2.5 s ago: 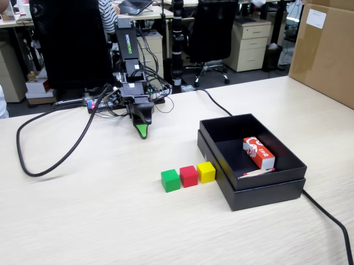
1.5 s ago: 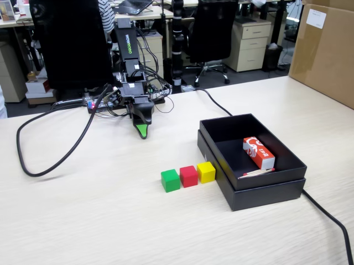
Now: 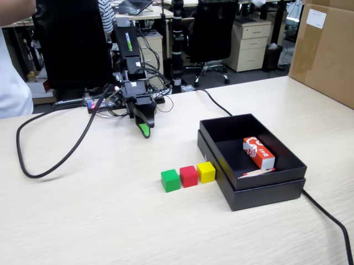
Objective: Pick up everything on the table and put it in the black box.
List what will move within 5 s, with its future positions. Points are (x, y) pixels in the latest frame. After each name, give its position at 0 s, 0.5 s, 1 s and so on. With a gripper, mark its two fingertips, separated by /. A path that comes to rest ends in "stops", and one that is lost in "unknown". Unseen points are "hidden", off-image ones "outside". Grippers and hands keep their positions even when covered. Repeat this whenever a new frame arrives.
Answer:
yellow cube: (206, 172) (206, 172) (206, 172) (206, 172) (206, 172) (205, 165) (210, 135) (224, 114) (229, 150) (230, 153) (230, 153)
black robot gripper: (147, 138)/(152, 128) (151, 132)/(156, 129) (178, 141)/(189, 145) (195, 159)/(211, 167) (200, 167)/(213, 176) (201, 166)/(206, 174) (206, 140)/(212, 146) (219, 120)/(228, 123) (223, 150)/(235, 156) (219, 147)/(237, 154) (199, 154)/(213, 164)

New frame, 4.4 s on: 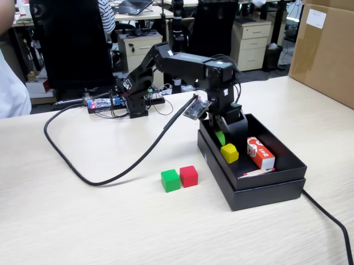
red cube: (189, 176) (189, 176) (189, 176) (189, 167) (190, 155) (191, 143) (209, 143) (226, 142) (234, 143) (235, 145) (236, 146)
black robot gripper: (223, 146)/(241, 152) (203, 153)/(218, 162) (183, 160)/(195, 171) (182, 156)/(192, 167) (185, 150)/(194, 159) (189, 144)/(196, 151) (205, 142)/(214, 149) (222, 140)/(232, 147) (214, 141)/(225, 149) (189, 145)/(200, 154) (165, 148)/(175, 159)

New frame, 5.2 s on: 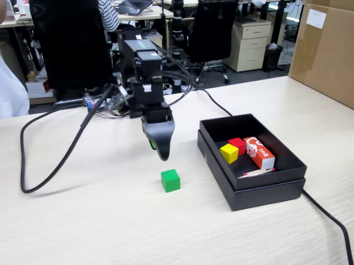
green cube: (170, 181) (170, 181) (181, 173) (206, 151) (232, 130) (231, 140) stops
black robot gripper: (155, 150)/(165, 161) (162, 169)/(171, 181) (177, 172)/(185, 183) (202, 151)/(211, 160) (227, 131)/(238, 137) (222, 133)/(236, 137) (199, 102)/(215, 93) (144, 108)/(146, 97) (142, 135)/(144, 127) (142, 137)/(144, 132) (142, 139)/(143, 138)

